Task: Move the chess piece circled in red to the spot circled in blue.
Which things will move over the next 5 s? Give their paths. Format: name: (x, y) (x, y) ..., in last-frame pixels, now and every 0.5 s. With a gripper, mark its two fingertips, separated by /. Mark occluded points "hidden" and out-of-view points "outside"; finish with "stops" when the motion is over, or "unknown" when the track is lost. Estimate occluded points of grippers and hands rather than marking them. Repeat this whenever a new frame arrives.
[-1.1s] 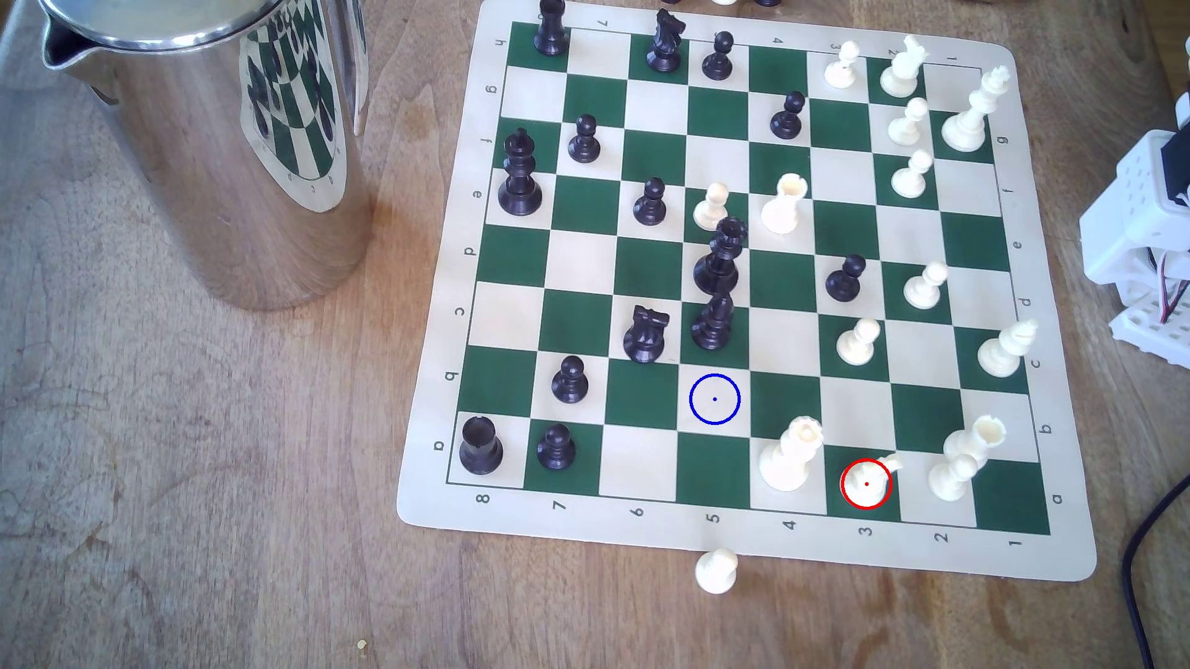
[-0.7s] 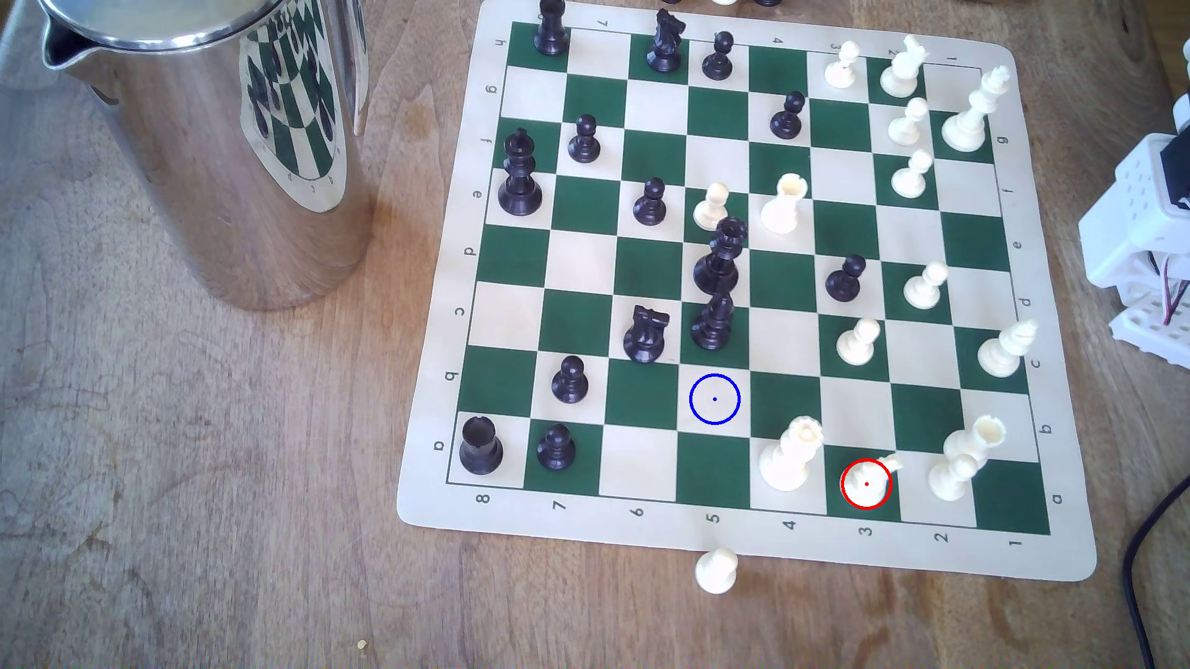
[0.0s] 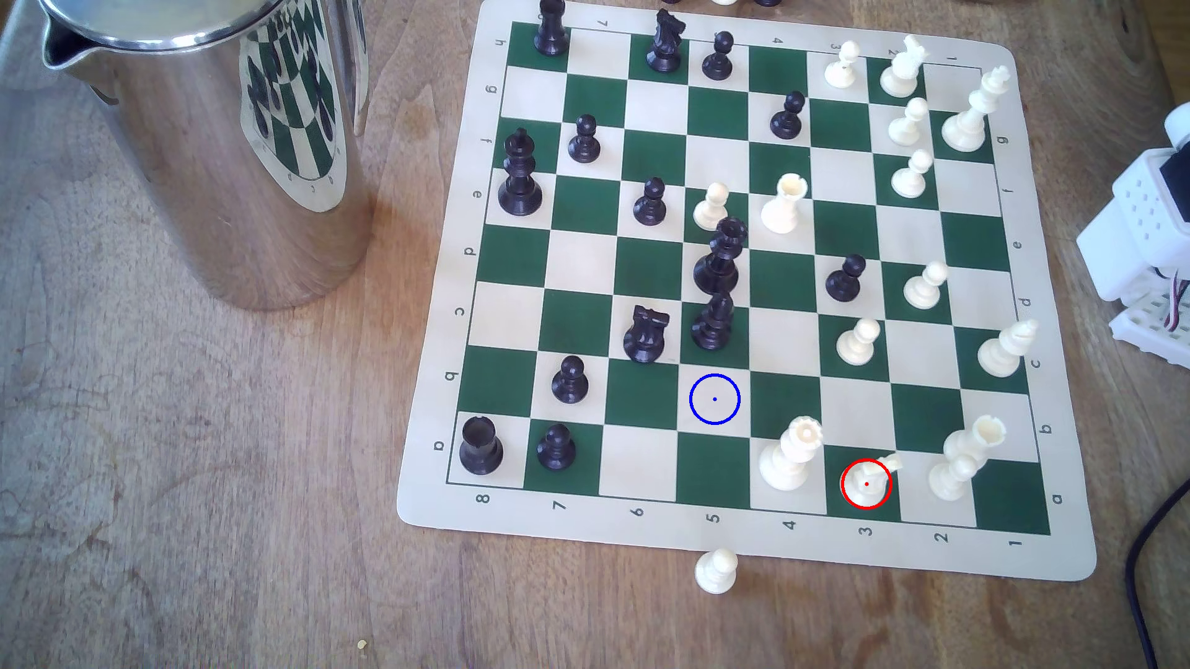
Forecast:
white knight chess piece: (870, 479) (870, 479) (870, 479) (870, 479) (870, 479) (870, 479) (870, 479) (870, 479) (870, 479) (872, 476) (886, 451)
gripper: outside (1067, 122)/(1071, 127) (1023, 480)/(1053, 506) (956, 489)/(999, 535) (948, 455)/(985, 496) (904, 457)/(937, 498) (870, 465)/(898, 505) (861, 471)/(883, 502) (864, 470)/(870, 480) (867, 469)/(870, 474) (908, 457)/(913, 462)

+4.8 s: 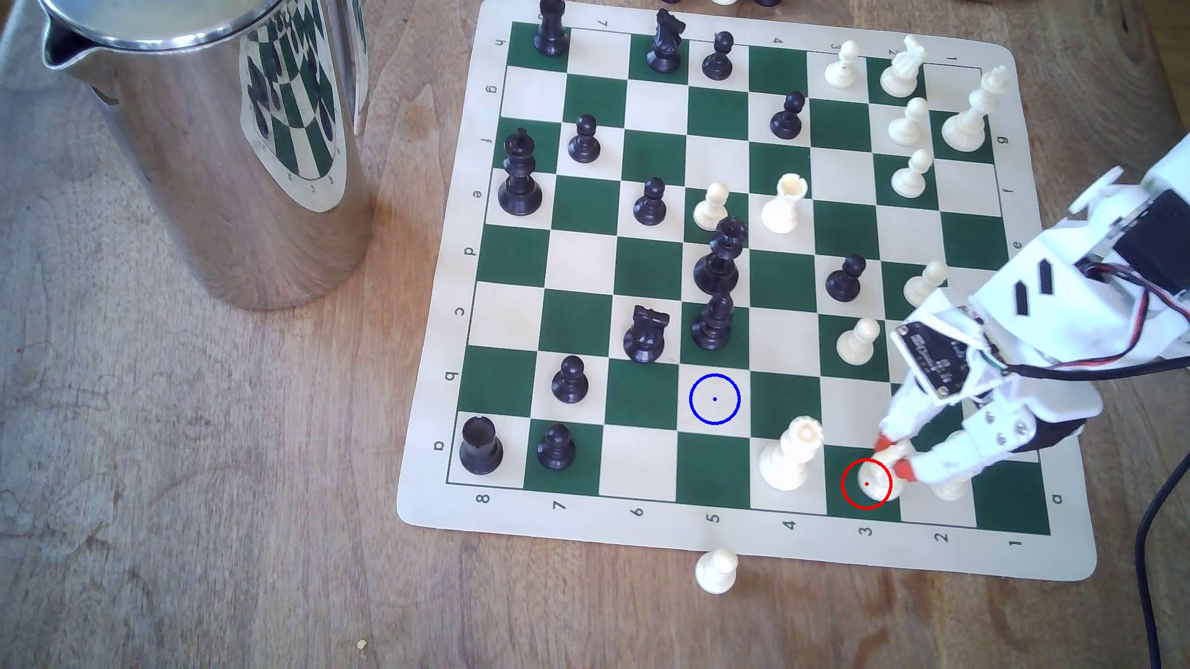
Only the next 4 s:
white knight chess piece: (883, 472) (891, 420) (775, 372) (733, 388) (719, 391) stops
gripper: (880, 467)/(884, 472) (896, 409)/(900, 415) (774, 355)/(776, 360) (733, 376)/(734, 381) (721, 388)/(722, 393) (712, 377)/(713, 382) (714, 381)/(719, 402) (738, 377)/(748, 412) (784, 298)/(795, 331)

